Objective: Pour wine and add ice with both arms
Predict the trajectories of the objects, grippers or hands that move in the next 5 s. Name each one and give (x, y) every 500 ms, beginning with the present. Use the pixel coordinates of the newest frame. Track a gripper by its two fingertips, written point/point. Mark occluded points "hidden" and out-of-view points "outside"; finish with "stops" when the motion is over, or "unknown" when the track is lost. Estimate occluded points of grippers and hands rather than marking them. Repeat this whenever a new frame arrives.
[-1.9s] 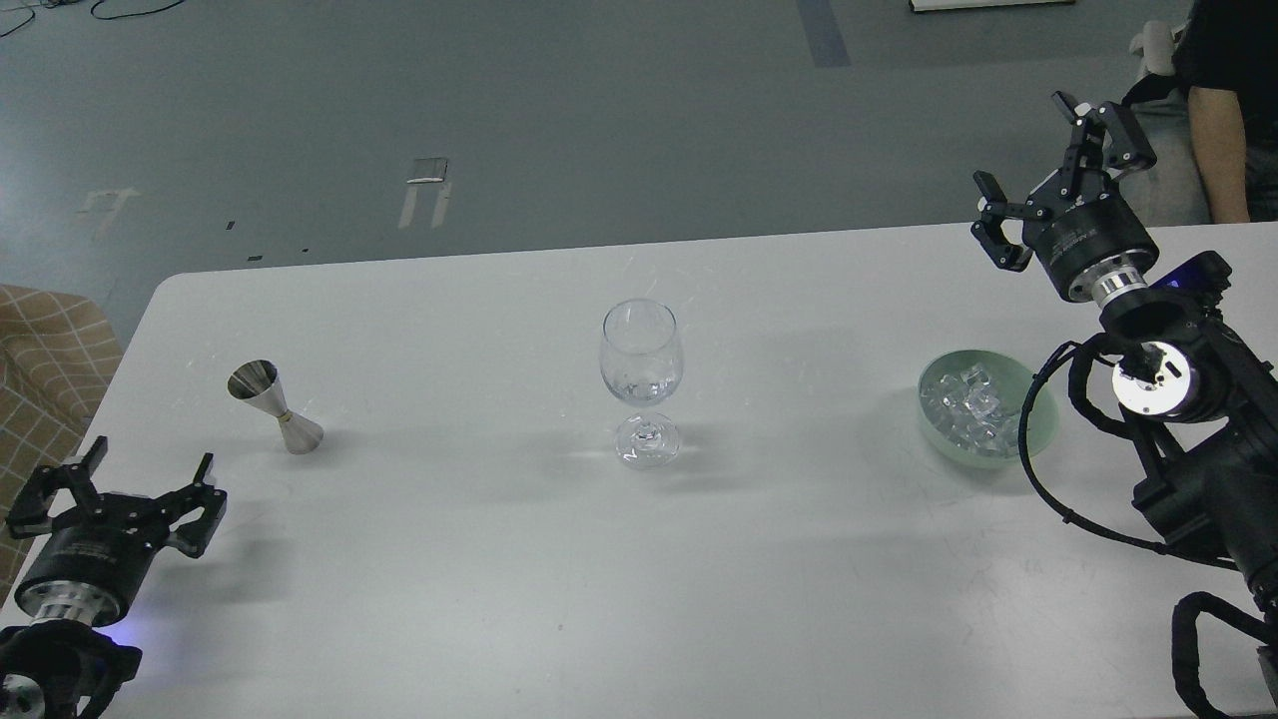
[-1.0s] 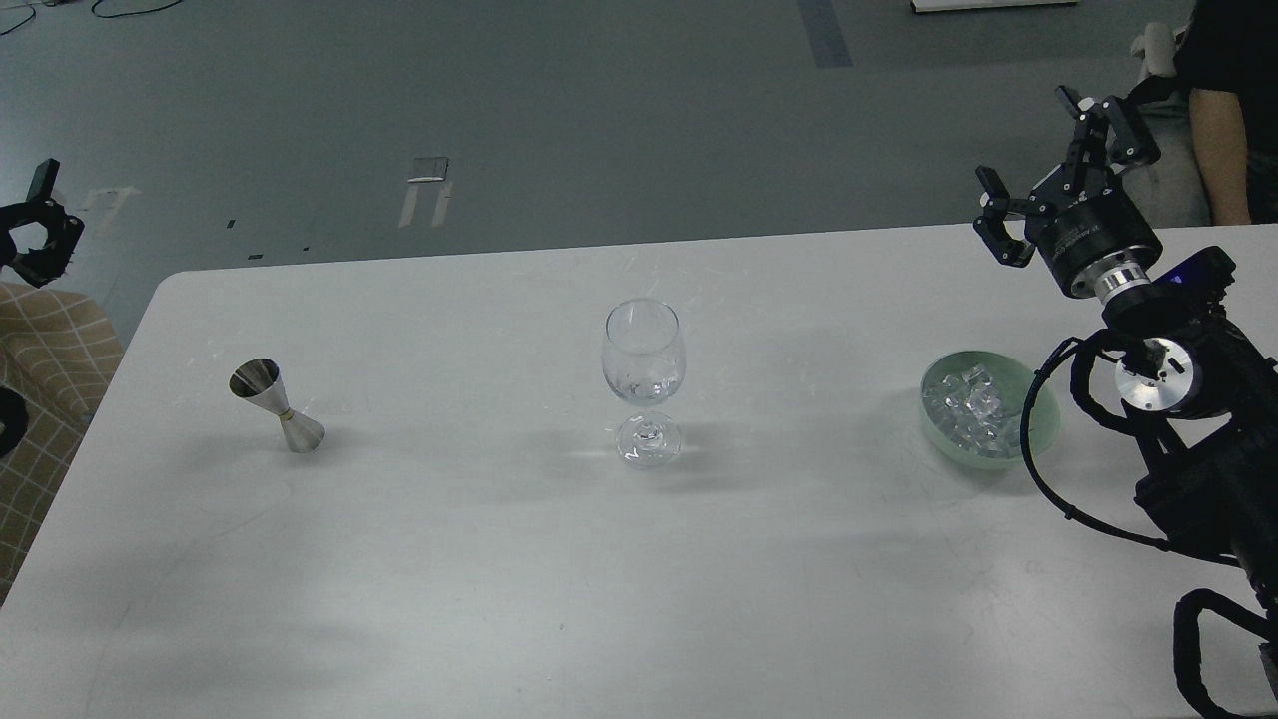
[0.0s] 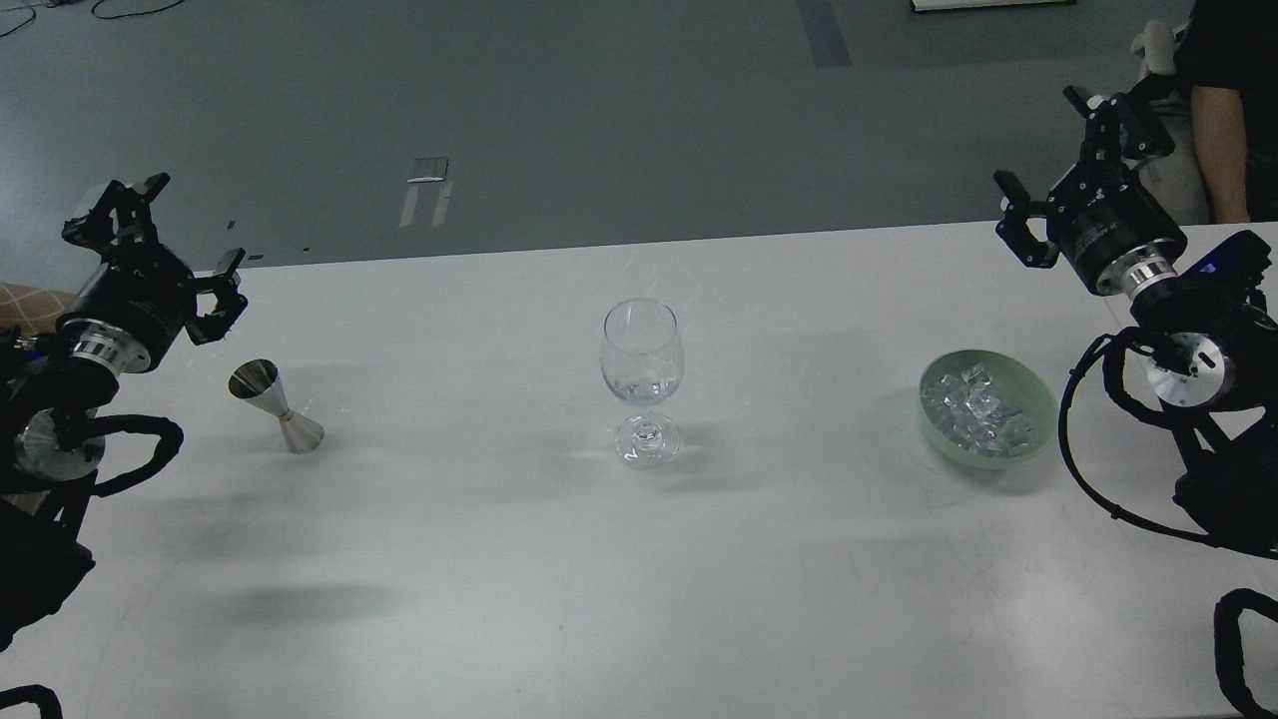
robot's left gripper: (156, 177)/(230, 246) (179, 158)/(254, 227) (224, 168)/(293, 236) (233, 167)/(301, 235) stops
robot's right gripper: (1072, 94)/(1003, 172) (1158, 84)/(1135, 174) (1244, 131)/outside (1089, 185)/(1172, 186) (970, 301)/(1045, 273) (975, 392)/(1046, 359) (996, 411)/(1066, 373) (990, 410)/(1039, 385) (994, 421)/(1036, 400) (981, 408)/(1023, 387) (974, 408)/(1008, 391)

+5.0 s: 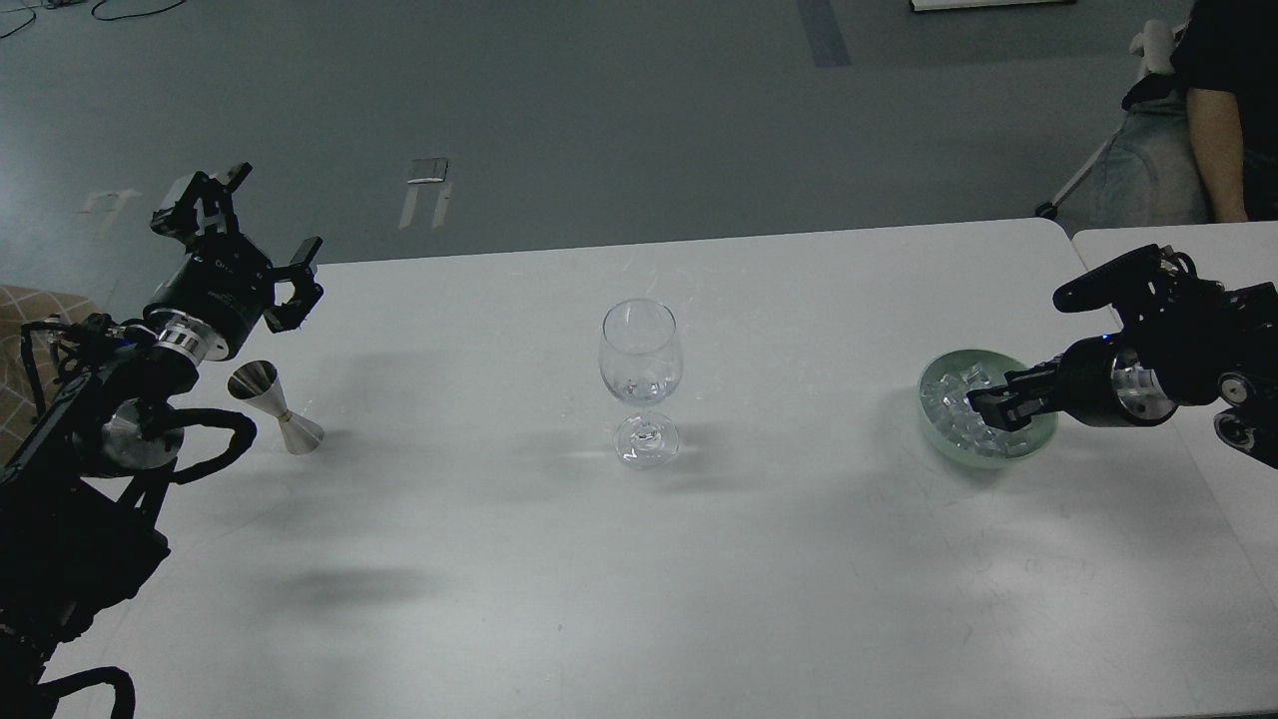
clear ice cube: (980, 401) (980, 401) (983, 399) (989, 389) (1008, 337) (1005, 141) (762, 113) (640, 231) (637, 286) (634, 309) (634, 330)
robot's right gripper: (974, 408)/(1008, 391) (980, 403)/(998, 394) (990, 402)/(991, 402) (992, 395)/(992, 395) (1018, 350)/(1018, 350) (1014, 129)/(1014, 129) (767, 99)/(767, 99) (635, 238)/(635, 238) (645, 299)/(645, 299) (636, 309)/(636, 309) (621, 321)/(644, 297)

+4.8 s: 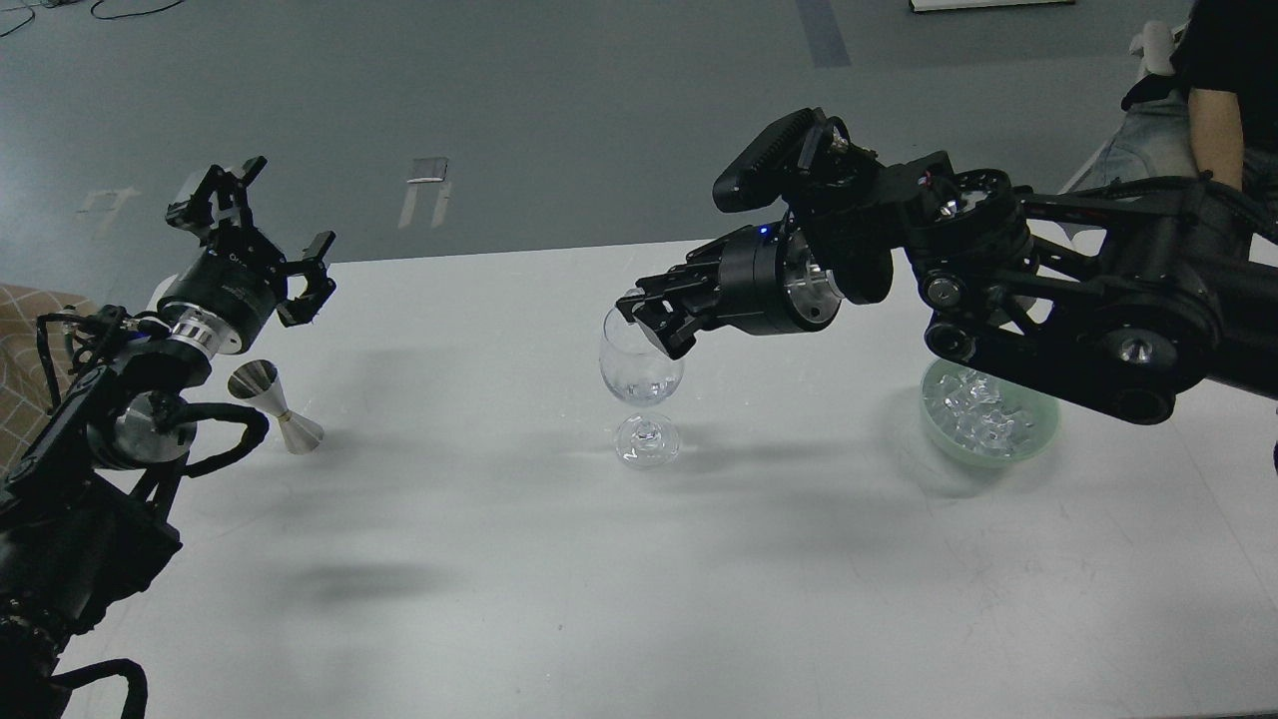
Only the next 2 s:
clear ice cube: (631, 312) (641, 371) (643, 383) stops
robot's left gripper: (256, 160)/(323, 229) (257, 161)/(323, 229) (256, 160)/(323, 229) (255, 151)/(323, 220) (246, 112)/(319, 184)
robot's right gripper: (626, 318)/(643, 300) (617, 320)/(644, 293) (625, 162)/(699, 112) outside outside

